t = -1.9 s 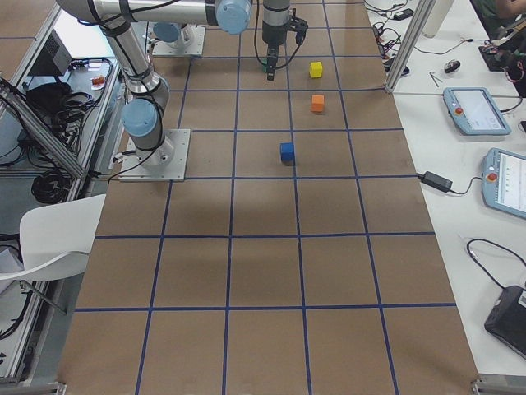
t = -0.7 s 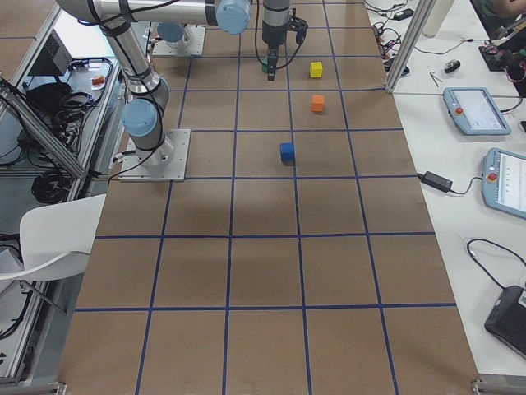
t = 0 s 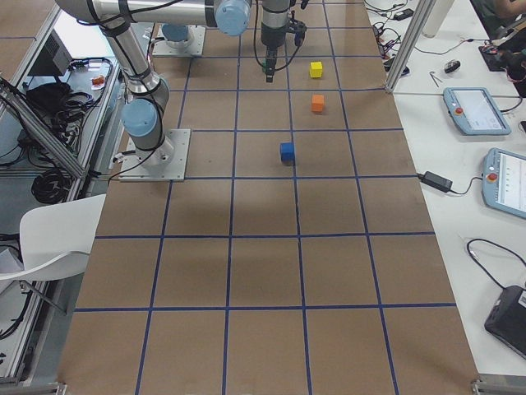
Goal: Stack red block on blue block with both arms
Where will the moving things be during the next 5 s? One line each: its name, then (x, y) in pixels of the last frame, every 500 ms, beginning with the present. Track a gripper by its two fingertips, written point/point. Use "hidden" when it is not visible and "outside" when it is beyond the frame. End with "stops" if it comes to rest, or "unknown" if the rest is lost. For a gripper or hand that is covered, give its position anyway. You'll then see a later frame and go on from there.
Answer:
red block: hidden hidden hidden hidden (298, 63) (294, 76) (292, 84) stops
robot's left gripper: (282, 23)/(279, 32) (277, 33)/(274, 41) (284, 32)/(282, 37) (298, 33)/(298, 39) (298, 61)/(299, 67) (293, 76)/(293, 82) (295, 71)/(296, 81) (303, 27)/(304, 38) outside outside outside
robot's right gripper: (271, 67)/(269, 82) (270, 67)/(269, 83) (270, 67)/(269, 83) (270, 67)/(269, 83) (270, 67)/(269, 83) (270, 67)/(269, 83) (270, 68)/(268, 84) (271, 72)/(270, 88) (282, 73)/(280, 88) (294, 69)/(290, 83) (300, 70)/(297, 84)

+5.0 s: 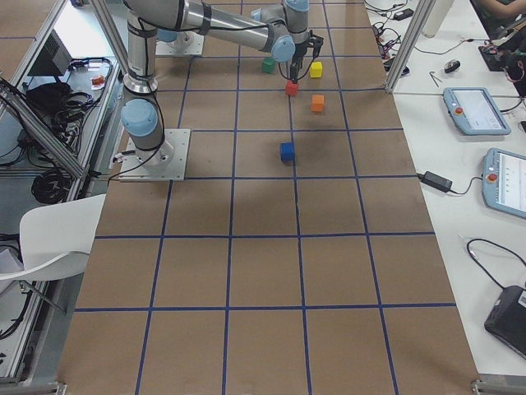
red block: (292, 87) (291, 88) (291, 88) (291, 88) (291, 87) (291, 85) (290, 104) (288, 123) (288, 134) (288, 137) (288, 141)
robot's right gripper: (300, 70)/(297, 84) (297, 77)/(294, 89) (292, 81)/(289, 93) (288, 86)/(286, 93) (288, 77)/(286, 85) (286, 84)/(285, 92) (280, 107)/(281, 118) (283, 127)/(285, 137) (288, 133)/(291, 143) (289, 137)/(292, 147) (286, 138)/(288, 148)

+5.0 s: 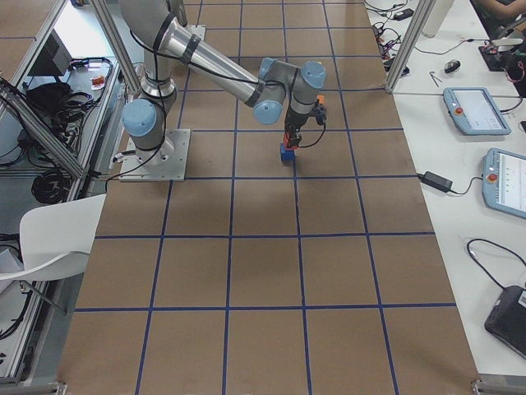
robot's right gripper: (286, 138)/(288, 148) (285, 141)/(287, 151) (285, 140)/(287, 150) (284, 140)/(286, 150) (284, 139)/(286, 152) (284, 133)/(288, 151) (277, 106)/(280, 124) (268, 76)/(269, 92) (266, 67)/(265, 82) (263, 66)/(260, 81) (263, 64)/(260, 80)

